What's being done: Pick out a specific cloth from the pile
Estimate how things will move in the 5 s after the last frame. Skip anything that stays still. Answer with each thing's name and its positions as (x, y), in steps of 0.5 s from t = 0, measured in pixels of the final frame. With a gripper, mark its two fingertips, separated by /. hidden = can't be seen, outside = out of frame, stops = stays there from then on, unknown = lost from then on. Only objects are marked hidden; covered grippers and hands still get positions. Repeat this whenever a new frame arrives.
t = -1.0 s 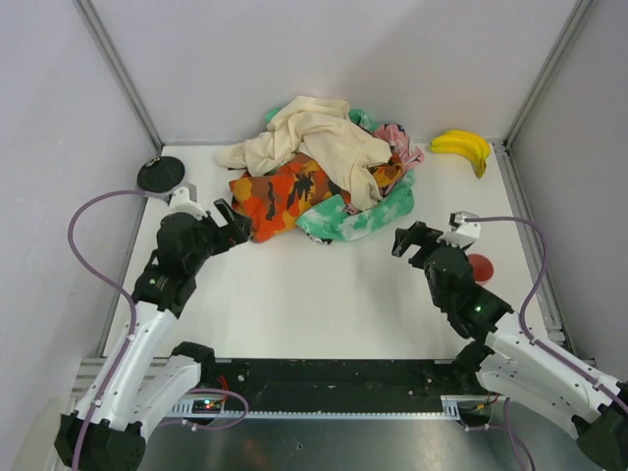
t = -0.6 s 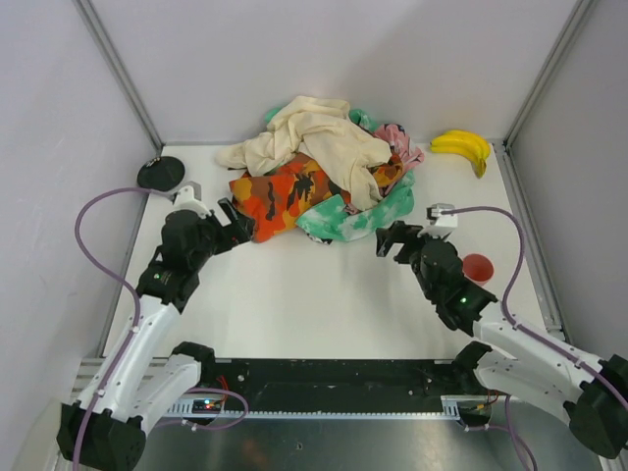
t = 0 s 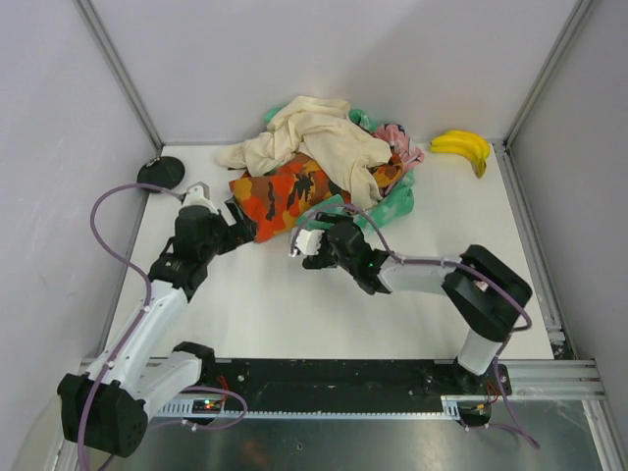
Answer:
turquoise cloth: hidden hidden hidden (300, 190) (309, 187) (309, 189) (312, 192) (316, 195) (317, 197) (320, 206) (318, 225)
orange camouflage cloth: (302, 190) (302, 189) (300, 182) (300, 152) (312, 121) (312, 119) (311, 121) (309, 123) (307, 125) (303, 129) (301, 131)
cream cloth: (316, 143) (315, 142) (312, 139) (326, 129) (337, 125) (339, 125) (339, 125) (339, 125) (337, 125) stops
green tie-dye cloth: (356, 203) (358, 200) (360, 192) (365, 172) (368, 164) (368, 163) (368, 164) (368, 165) (368, 167) stops
pink patterned cloth: (394, 152) (394, 152) (394, 152) (394, 157) (383, 170) (379, 175) stops
black, orange and white patterned cloth: (312, 203) (311, 202) (307, 195) (281, 176) (294, 154) (293, 155) (292, 158) (293, 163) (293, 167) (291, 172) (289, 178)
left gripper: (230, 201)/(255, 232) (229, 201)/(254, 232) (229, 201)/(252, 232) (236, 200)/(257, 229) (270, 186)/(287, 206) (311, 162)/(326, 188) (325, 162)/(336, 181) (331, 173)/(337, 184) (328, 189)/(330, 197) (320, 215)/(320, 221) (312, 239)/(311, 245)
right gripper: (308, 263)/(317, 259) (298, 230)/(306, 228) (294, 210)/(301, 209) (290, 161)/(298, 159) (332, 119)/(339, 117) (340, 114)/(347, 112) (341, 116)/(347, 114) (339, 119)/(346, 117) (338, 121)/(345, 119) stops

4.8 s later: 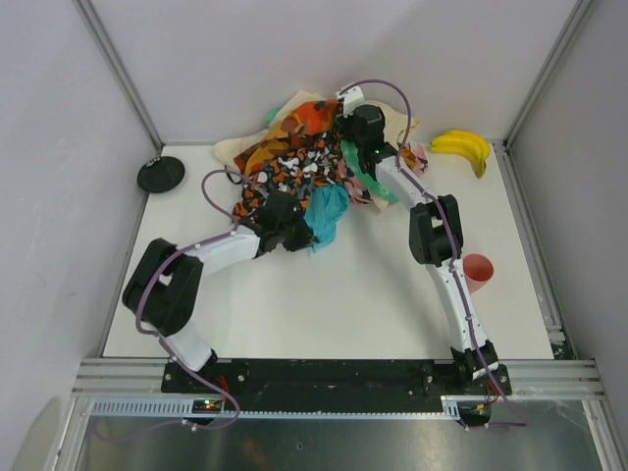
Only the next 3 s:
turquoise cloth: (323, 216) (311, 239) (294, 278) (295, 274) (300, 279) stops
black, orange and white patterned cloth: (289, 177) (289, 179) (292, 182) (287, 190) (284, 196) stops
left gripper: (314, 235)/(313, 241) (309, 245)/(308, 250) (292, 232)/(291, 237) (300, 213)/(298, 217) (298, 263)/(297, 268) (276, 228)/(288, 256) (211, 202)/(243, 233)
right gripper: (336, 125)/(342, 123) (336, 125)/(342, 123) (336, 127)/(342, 125) (339, 139)/(350, 141) (359, 143)/(376, 146) (394, 188)/(412, 194) (409, 230)/(429, 239)

